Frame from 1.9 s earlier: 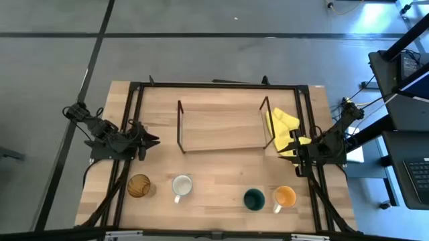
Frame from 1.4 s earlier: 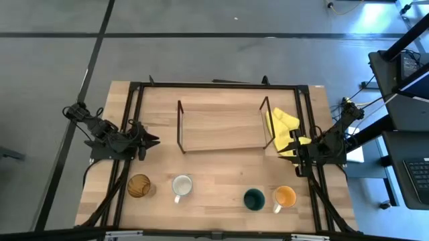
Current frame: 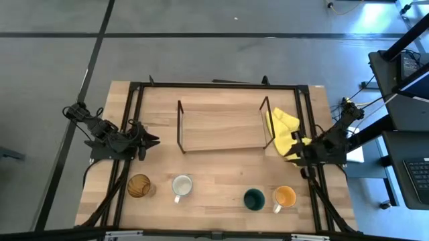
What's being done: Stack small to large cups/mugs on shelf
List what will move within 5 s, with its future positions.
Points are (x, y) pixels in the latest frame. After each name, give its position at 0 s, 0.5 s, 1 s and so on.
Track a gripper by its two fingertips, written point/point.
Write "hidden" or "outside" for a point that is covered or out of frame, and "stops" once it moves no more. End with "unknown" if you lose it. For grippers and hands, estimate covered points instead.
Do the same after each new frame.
robot's right gripper: (286, 161)/(285, 157) (335, 145)/(334, 140) (336, 131)/(334, 126) (316, 87)/(317, 83) (324, 81)/(324, 76) (314, 83)/(316, 78) (294, 150)/(295, 147) (296, 169)/(297, 166) (290, 175)/(294, 167) (291, 187)/(296, 179) (289, 189)/(294, 181)

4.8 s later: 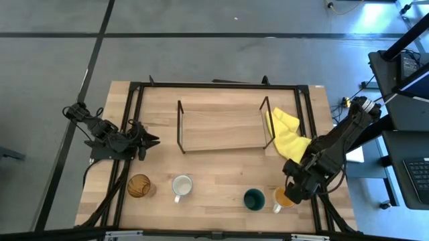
white mug with orange interior: (284, 197) (285, 197) (284, 196) (279, 187) (268, 166) (257, 146) (251, 125) (251, 120) stops
robot's right gripper: (290, 189)/(294, 182) (288, 188)/(292, 180) (287, 188)/(290, 184) (286, 185)/(287, 184) (281, 162)/(281, 161) (255, 130)/(256, 129) (249, 115)/(249, 114) stops

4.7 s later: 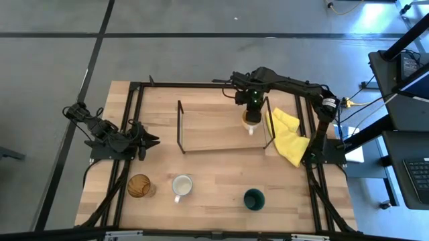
robot's right gripper: (252, 113)/(252, 111) (252, 113)/(252, 112) (253, 115)/(254, 112) (253, 114)/(253, 110) (256, 116)/(257, 114) (255, 118)/(255, 115) (255, 119)/(255, 116) (255, 116)/(254, 113) (256, 116)/(256, 114) (254, 115)/(254, 110) (241, 119)/(241, 118)

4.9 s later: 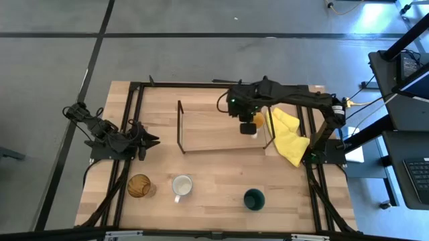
robot's left gripper: (159, 139)/(160, 142) (159, 139)/(160, 142) (159, 139)/(160, 142) (159, 139)/(160, 142) (159, 139)/(160, 142) (159, 139)/(160, 142) (159, 139)/(160, 142) (160, 135)/(160, 139) (160, 124)/(160, 127) (154, 117)/(154, 119) (160, 127)/(159, 130)
robot's right gripper: (240, 119)/(240, 116) (242, 121)/(242, 121) (247, 120)/(247, 120) (243, 130)/(243, 130) (226, 149)/(226, 149) (209, 158)/(207, 147) (192, 165)/(191, 154) (192, 146)/(194, 134) (196, 143)/(199, 132) (201, 141)/(204, 130) (208, 130)/(211, 119)

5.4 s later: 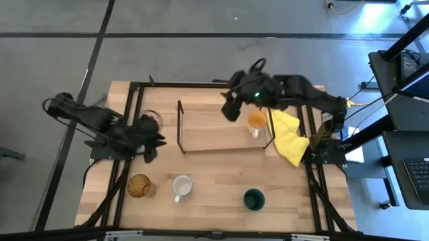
white mug with white interior: (182, 186) (182, 186) (182, 186) (182, 186) (182, 186) (182, 186) (182, 186) (182, 186) (179, 187) (188, 182) (206, 157)
robot's left gripper: (165, 140)/(166, 144) (175, 156)/(176, 160) (176, 172)/(177, 176) (178, 175)/(180, 179) (178, 173)/(180, 177) (174, 176)/(175, 180) (175, 177)/(177, 181) (176, 178)/(178, 181) (177, 179)/(177, 180) (184, 171)/(184, 171) (203, 137)/(204, 137)
robot's right gripper: (221, 94)/(227, 85) (226, 88)/(234, 80) (234, 94)/(241, 86) (236, 95)/(242, 86) (237, 95)/(243, 86) (239, 94)/(245, 85) (239, 94)/(245, 86) (239, 94)/(245, 86) (239, 94)/(245, 86) (257, 84)/(265, 76) (275, 83)/(284, 77)

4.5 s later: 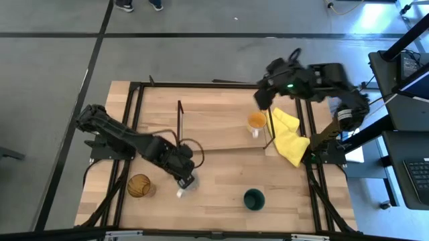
white mug with white interior: (188, 182) (206, 157) (223, 132) (229, 124) (229, 122) (229, 123) (230, 123) (230, 123) (230, 126) (229, 128) (226, 129)
robot's left gripper: (184, 171)/(184, 171) (203, 137)/(204, 137) (217, 123)/(217, 124) (222, 118)/(222, 119) (225, 114)/(225, 114) (222, 117)/(223, 117) (223, 117)/(224, 117) (223, 116)/(225, 117) (224, 121)/(225, 123) (224, 122)/(226, 123) (217, 123)/(219, 125)
robot's right gripper: (257, 84)/(265, 76) (275, 83)/(284, 77) (275, 102)/(284, 97) (276, 104)/(285, 99) stops

